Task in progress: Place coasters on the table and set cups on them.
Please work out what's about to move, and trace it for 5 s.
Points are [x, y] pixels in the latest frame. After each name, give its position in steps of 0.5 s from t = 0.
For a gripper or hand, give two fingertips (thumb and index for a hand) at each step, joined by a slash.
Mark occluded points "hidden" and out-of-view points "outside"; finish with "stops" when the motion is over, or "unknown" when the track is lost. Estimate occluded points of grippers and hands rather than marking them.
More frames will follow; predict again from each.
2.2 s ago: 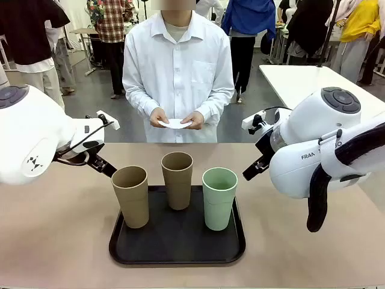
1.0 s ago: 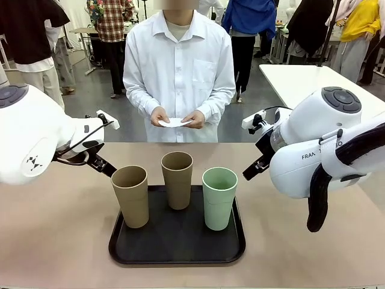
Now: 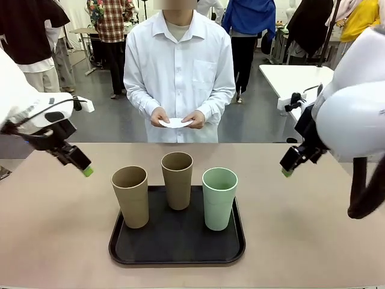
white paper coaster: [179, 123] [179, 122] [179, 122] [180, 122] [180, 122] [180, 121] [197, 124] [233, 135] [284, 164] [287, 167] [289, 169]
hand on the right: [182, 122]/[185, 126] [182, 122]/[185, 126] [182, 122]/[185, 126] [182, 122]/[186, 126] [183, 121]/[186, 125] [183, 121]/[186, 125] [203, 121]/[204, 126] [241, 129]/[240, 132] [277, 152]/[281, 150] [238, 137]/[239, 139] [209, 127]/[207, 132]
robot's left gripper: [90, 173]/[70, 162] [68, 185]/[45, 171] [73, 178]/[52, 169] [40, 124]/[45, 145] outside/[13, 165] outside/[5, 169] [3, 147]/[9, 179] stops
robot's right gripper: [311, 160]/[286, 172] [322, 187]/[292, 201] [321, 188]/[291, 196] [365, 179]/[357, 155] [370, 199]/[377, 166] [367, 202]/[373, 170] stops

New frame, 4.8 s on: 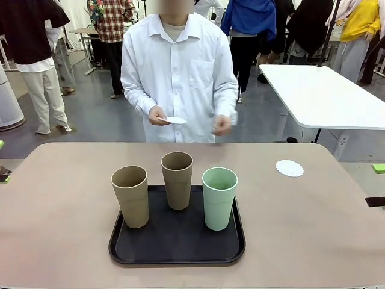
white paper coaster: [172, 120] [169, 121] [166, 121] [164, 122] [169, 121] [171, 121] [173, 120] [174, 120] stops
hand on the left: [167, 119]/[170, 123] [164, 120]/[168, 124] [161, 121]/[165, 124] [159, 122]/[162, 125] [165, 122]/[167, 125] [168, 121]/[170, 124] [169, 121]/[171, 124] stops
hand on the right: [215, 128]/[214, 133] [199, 125]/[198, 130] [184, 123]/[183, 127] [168, 121]/[168, 125] [174, 121]/[174, 124] [177, 120]/[177, 124] [178, 120]/[178, 124] [179, 119]/[180, 123] stops
robot's right gripper: [369, 202]/[374, 171] [369, 202]/[374, 171] [366, 169]/[362, 146] [330, 128]/[314, 130] [308, 166]/[298, 181] [305, 172]/[296, 188] [300, 159]/[302, 176] [288, 159]/[301, 178] [280, 180]/[294, 197] stops

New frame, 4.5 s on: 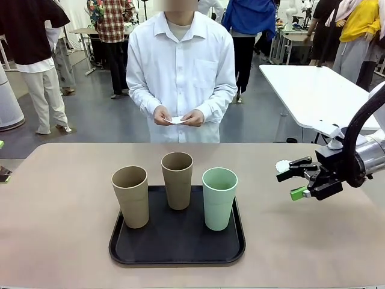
robot's right gripper: [279, 180]/[292, 196] [278, 180]/[291, 197] [261, 179]/[272, 197] [247, 181]/[256, 196] [237, 183]/[247, 200] [227, 186]/[237, 203] [225, 192]/[236, 209] [219, 195]/[231, 212] [212, 198]/[225, 216] [210, 206]/[215, 214] [210, 205]/[216, 213]

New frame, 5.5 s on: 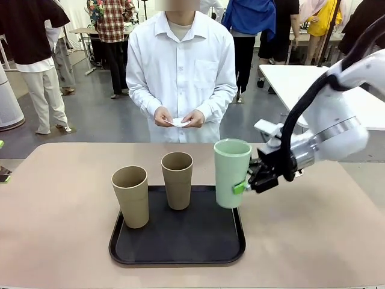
light green cup: [232, 173] [245, 126] [245, 124] [257, 125] [306, 87] [327, 79] [326, 85] [327, 84] [318, 101] [309, 118] [302, 131]
robot's right gripper: [222, 177]/[233, 191] [235, 136]/[245, 148] [236, 132]/[246, 144] [249, 131]/[261, 142] [297, 93]/[304, 100] [318, 86]/[321, 91] [318, 91]/[321, 96] [319, 91]/[322, 96] [311, 101]/[317, 110] [302, 124]/[307, 134] [294, 134]/[298, 144]

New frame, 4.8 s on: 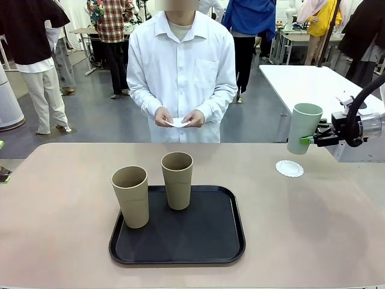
light green cup: [303, 128] [300, 135] [299, 140] [298, 145] [297, 148] stops
robot's right gripper: [296, 132]/[300, 141] [293, 138]/[297, 147] [291, 144]/[296, 153] [291, 148]/[297, 157] [290, 150]/[295, 159] [290, 151]/[296, 160] [290, 151]/[297, 161] [290, 152]/[297, 162] [292, 152]/[299, 162] [295, 156]/[303, 166] [308, 157]/[315, 166]

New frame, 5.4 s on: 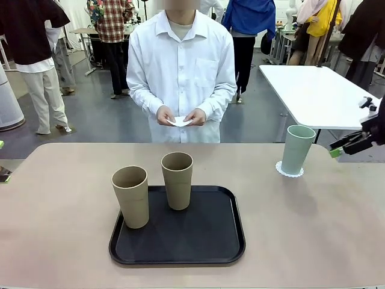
robot's right gripper: [330, 149]/[330, 156] [342, 146]/[326, 151] [337, 138]/[312, 142] [334, 136]/[308, 139] [334, 136]/[308, 139] [334, 136]/[308, 140] [334, 136]/[308, 140] [335, 136]/[309, 139] [378, 137]/[367, 119] outside [380, 166]/outside

